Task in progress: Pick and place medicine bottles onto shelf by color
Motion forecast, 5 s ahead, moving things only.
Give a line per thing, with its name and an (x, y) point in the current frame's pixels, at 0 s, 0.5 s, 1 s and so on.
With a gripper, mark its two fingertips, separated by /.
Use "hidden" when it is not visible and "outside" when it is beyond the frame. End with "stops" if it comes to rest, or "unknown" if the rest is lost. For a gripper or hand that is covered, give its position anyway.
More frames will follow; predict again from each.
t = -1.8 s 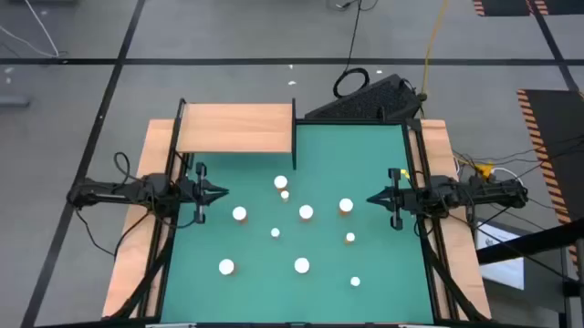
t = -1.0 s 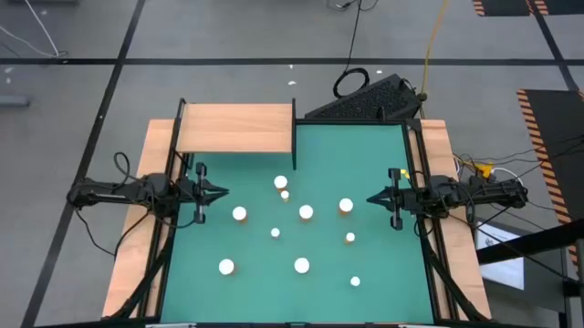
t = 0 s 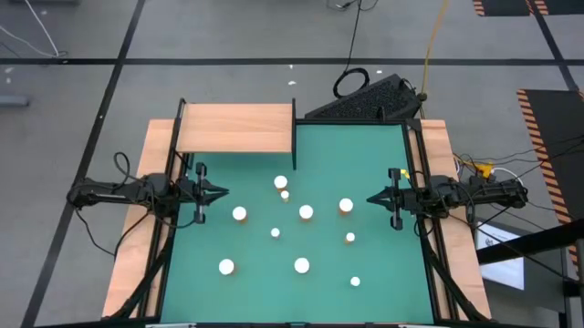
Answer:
robot's left gripper: (229, 192)/(229, 193) (229, 191)/(229, 193) (229, 191)/(229, 193) (229, 191)/(229, 193) (229, 191)/(229, 193) (229, 191)/(229, 193) (221, 180)/(221, 182) (219, 170)/(218, 172) (218, 166)/(218, 168) (221, 174)/(222, 184) (232, 187)/(232, 205)

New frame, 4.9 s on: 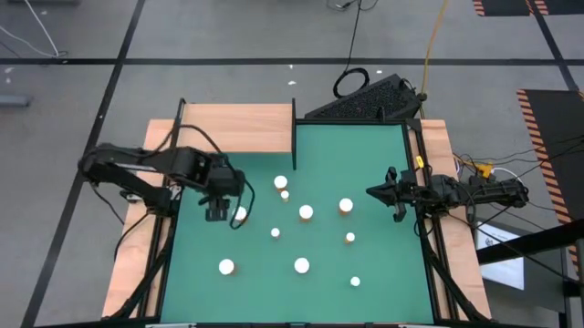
robot's left gripper: (231, 185)/(230, 201) (238, 197)/(237, 221) (242, 210)/(240, 235) (243, 202)/(242, 226) (239, 202)/(238, 225) (240, 206)/(240, 222) (240, 207)/(239, 220) (242, 200)/(241, 214) (241, 166)/(241, 180) (225, 117)/(230, 130) (200, 99)/(209, 109)

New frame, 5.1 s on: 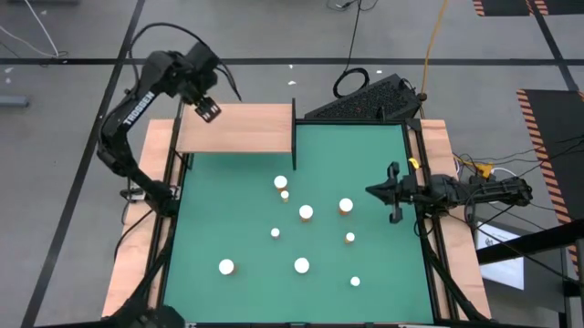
robot's left gripper: (195, 97)/(204, 107) (182, 104)/(194, 110) (186, 106)/(198, 112) (187, 103)/(198, 109) (188, 102)/(200, 109) (187, 98)/(204, 108) (186, 87)/(203, 98) (209, 100)/(222, 113) (226, 131)/(236, 147) (233, 161)/(240, 178) (235, 175)/(240, 193)
robot's right gripper: (365, 190)/(365, 190) (368, 181)/(368, 181) (369, 180)/(369, 180) (367, 182)/(367, 182) (367, 182)/(367, 182) (367, 182)/(367, 182) (367, 182)/(367, 182) (367, 182)/(367, 182) (368, 181)/(368, 181) (361, 174)/(361, 174) (348, 173)/(348, 173)

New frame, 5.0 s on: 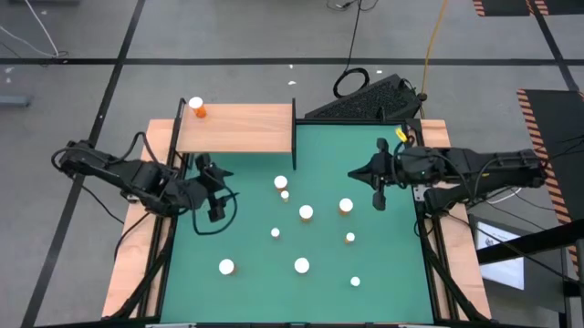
robot's left gripper: (235, 175)/(240, 193) (240, 195)/(243, 213) (246, 216)/(247, 235) (241, 238)/(241, 263) (234, 252)/(235, 278) (226, 257)/(225, 283) (223, 258)/(223, 282) (227, 253)/(228, 277) (227, 254)/(228, 278) (227, 259)/(228, 274) (226, 254)/(227, 268)
robot's right gripper: (348, 173)/(348, 173) (344, 178)/(344, 178) (332, 205)/(332, 205) (330, 232)/(330, 231) (327, 233)/(327, 231) (325, 233)/(325, 227) (324, 234)/(325, 219) stops

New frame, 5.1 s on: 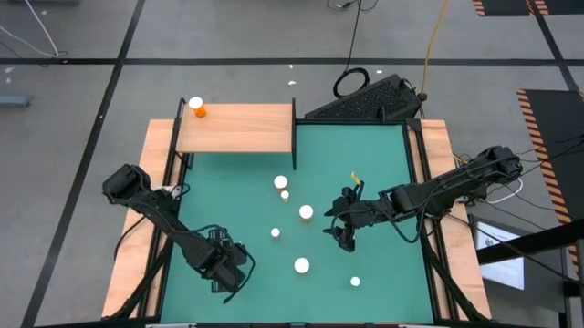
orange medicine bottle with white cap: hidden hidden hidden hidden (209, 159) hidden hidden (192, 126) stops
robot's left gripper: (227, 253)/(228, 267) (230, 247)/(231, 260) (218, 213)/(221, 226) (208, 185)/(213, 196) (205, 154)/(212, 165) (193, 133)/(202, 142) (187, 125)/(198, 134) (187, 123)/(198, 130) stops

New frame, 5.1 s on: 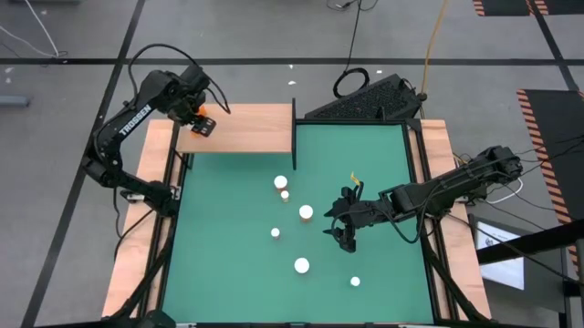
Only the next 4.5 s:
robot's left gripper: (187, 124)/(199, 130) (187, 124)/(198, 130) (185, 123)/(200, 131) (184, 115)/(198, 124) (182, 98)/(195, 106) (207, 126)/(215, 135) (242, 134)/(248, 146) (260, 156)/(263, 169) stops
robot's right gripper: (323, 231)/(324, 216) (323, 231)/(324, 216) (323, 231)/(324, 216) (323, 231)/(324, 216) (324, 231)/(324, 216) (321, 221)/(322, 205) (320, 214)/(322, 199) (330, 215)/(334, 201) (345, 214)/(350, 201) (345, 213)/(351, 195)

